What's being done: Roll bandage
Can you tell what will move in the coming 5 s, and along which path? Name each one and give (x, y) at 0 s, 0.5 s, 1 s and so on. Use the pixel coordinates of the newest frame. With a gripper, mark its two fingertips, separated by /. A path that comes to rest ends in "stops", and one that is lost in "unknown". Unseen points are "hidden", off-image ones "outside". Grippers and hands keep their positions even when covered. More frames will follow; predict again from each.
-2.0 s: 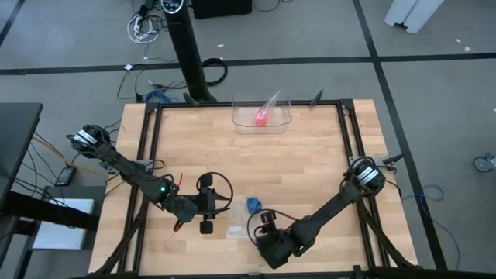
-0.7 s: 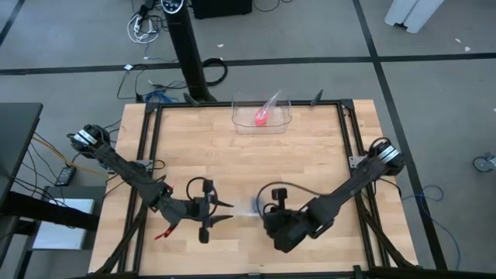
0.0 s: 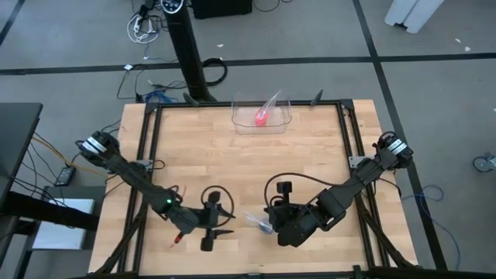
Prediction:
robot's left gripper: (235, 218)/(234, 231) (242, 205)/(242, 222) (249, 207)/(247, 220) (249, 217)/(249, 218) (250, 218)/(250, 218) (250, 217)/(250, 218) (249, 215)/(249, 215) (249, 217)/(249, 218) (254, 213)/(252, 226) (263, 222)/(262, 229) (264, 227)/(264, 227)
robot's right gripper: (266, 210)/(266, 210) (267, 222)/(267, 215) (266, 223)/(266, 215) (265, 223)/(266, 216) (264, 225)/(264, 215) (264, 222)/(264, 217) (268, 220)/(268, 218) (274, 220)/(274, 219) (271, 222)/(271, 221) stops

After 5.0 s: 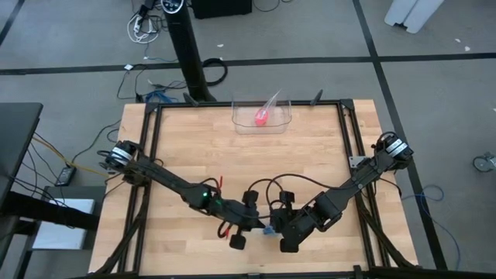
clear bag with blue bandage roll: (265, 228) (265, 227) (265, 228) (265, 228) (265, 228) (265, 226) (266, 221) (264, 204) (257, 142) (250, 109) (246, 107)
robot's left gripper: (264, 227)/(264, 227) (265, 220)/(264, 224) (262, 215)/(261, 223) (260, 222)/(260, 222) (259, 222)/(259, 222) (258, 223)/(258, 223) (257, 224)/(257, 224) (255, 206)/(255, 206) (243, 143)/(243, 144) (239, 105)/(239, 105) (240, 101)/(240, 101)
robot's right gripper: (271, 223)/(271, 222) (271, 224)/(271, 222) (271, 224)/(271, 223) (272, 225)/(272, 224) (278, 226)/(278, 224) (285, 226)/(285, 225) (290, 228)/(290, 225) (294, 227)/(294, 217) (289, 230)/(290, 221) (285, 226)/(286, 218) (283, 227)/(284, 220)

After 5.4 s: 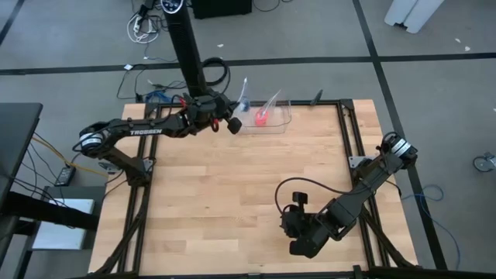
robot's left gripper: (239, 102)/(239, 102) (238, 100)/(238, 100) (240, 100)/(240, 100) (243, 105)/(246, 110) (240, 123)/(240, 123) (221, 145)/(221, 145) (203, 145)/(203, 145) (195, 142)/(195, 142) stops
robot's right gripper: (281, 225)/(282, 218) (278, 222)/(278, 215) (277, 221)/(277, 213) (274, 209)/(274, 207) (262, 198)/(262, 198) (275, 174)/(275, 174) (295, 162)/(295, 162) (305, 158)/(305, 158) (310, 149)/(310, 149) stops

